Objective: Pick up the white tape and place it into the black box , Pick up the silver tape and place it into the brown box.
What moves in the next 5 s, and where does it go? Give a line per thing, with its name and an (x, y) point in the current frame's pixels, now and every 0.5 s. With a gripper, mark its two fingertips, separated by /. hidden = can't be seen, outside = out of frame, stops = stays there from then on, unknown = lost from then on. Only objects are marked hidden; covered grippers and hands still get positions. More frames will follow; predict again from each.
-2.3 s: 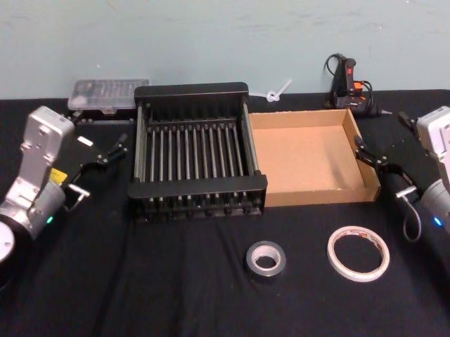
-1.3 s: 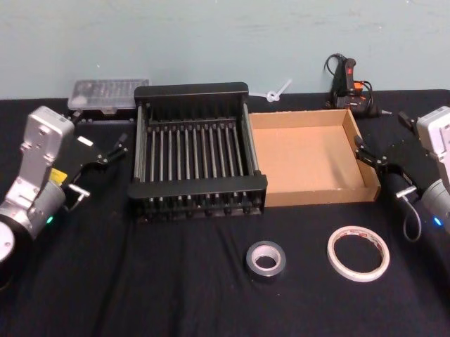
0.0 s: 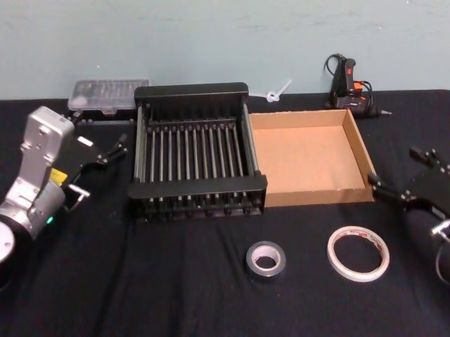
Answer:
white tape roll: (359, 254) (359, 254) (359, 254) (359, 254) (359, 254) (359, 254) (359, 254) (360, 253) (359, 251) (357, 238) (345, 203)
robot's right gripper: (369, 172)/(409, 150) (365, 215)/(401, 192) (358, 235)/(392, 213) (356, 240)/(390, 219) (355, 240)/(389, 221) (355, 241)/(388, 222) (357, 239)/(385, 223) (366, 234)/(378, 227) (371, 233)/(375, 230) (372, 222)/(376, 219) (363, 183)/(368, 180)

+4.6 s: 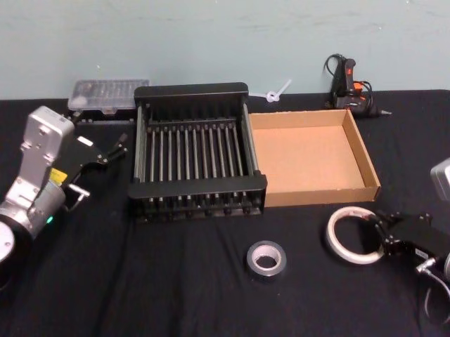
white tape roll: (357, 235) (342, 195) (314, 164) (282, 149) (255, 140) (236, 136) (220, 144) (212, 143) (217, 143) stops
robot's right gripper: (371, 217)/(375, 215) (360, 174)/(364, 172) (329, 143)/(333, 141) (295, 130)/(299, 128) (268, 121)/(272, 119) (242, 115)/(246, 112) (243, 115)/(247, 112) (236, 118)/(252, 108) (228, 124)/(260, 103) (228, 125)/(262, 103) (256, 140)/(291, 116)

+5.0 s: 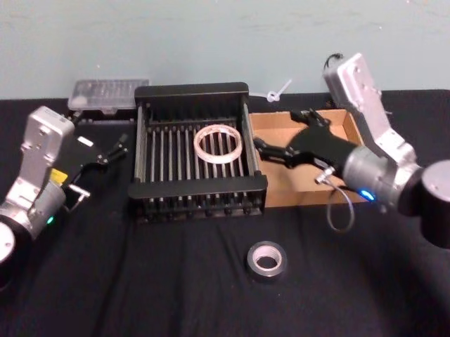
silver tape roll: (266, 261) (266, 261) (266, 261) (266, 261) (266, 261) (266, 261) (266, 260) (268, 258) (270, 256) (273, 255) (282, 231)
robot's right gripper: (256, 140)/(291, 116) (277, 189)/(309, 159) (271, 227)/(301, 197) (267, 244)/(295, 214) (264, 252)/(291, 222) (263, 255)/(290, 226) (263, 255)/(290, 226) (266, 251)/(286, 230) (274, 244)/(281, 237) (276, 243)/(280, 238) (282, 222)/(288, 217)

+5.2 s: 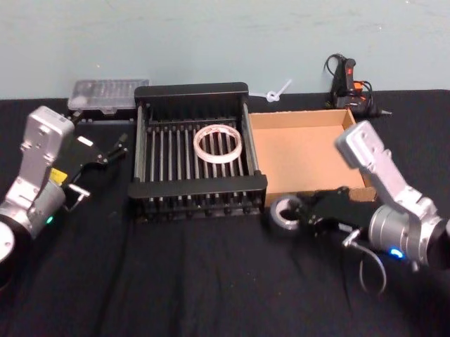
silver tape roll: (288, 215) (315, 171) (327, 157) (327, 163) (327, 168) stops
robot's right gripper: (292, 202)/(298, 197) (321, 160)/(327, 156) (334, 147)/(340, 144) (334, 147)/(341, 144) (326, 149)/(346, 141) (318, 152)/(354, 138) (321, 148)/(358, 134) (341, 116)/(384, 99) (341, 135)/(383, 118) stops

